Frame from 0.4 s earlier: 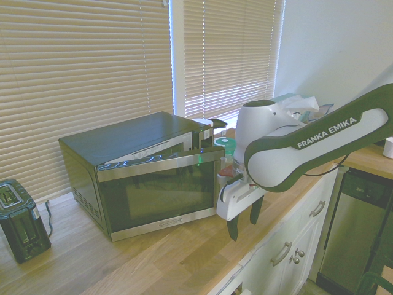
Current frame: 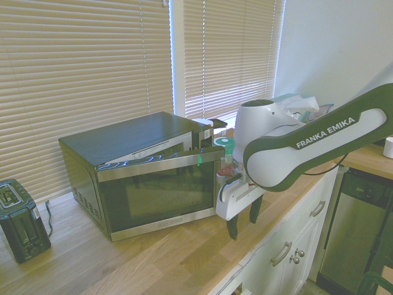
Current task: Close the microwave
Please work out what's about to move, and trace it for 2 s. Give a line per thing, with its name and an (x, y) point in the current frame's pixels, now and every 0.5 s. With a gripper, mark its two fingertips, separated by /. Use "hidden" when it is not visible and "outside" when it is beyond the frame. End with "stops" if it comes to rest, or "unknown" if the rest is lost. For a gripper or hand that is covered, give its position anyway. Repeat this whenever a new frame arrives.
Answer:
microwave door: (165, 192) (165, 192) (162, 189) (158, 186) (154, 181)
robot gripper: (235, 240)/(253, 223) (206, 224)/(226, 205) (193, 202)/(213, 186) (178, 184)/(198, 169) (168, 177)/(187, 162)

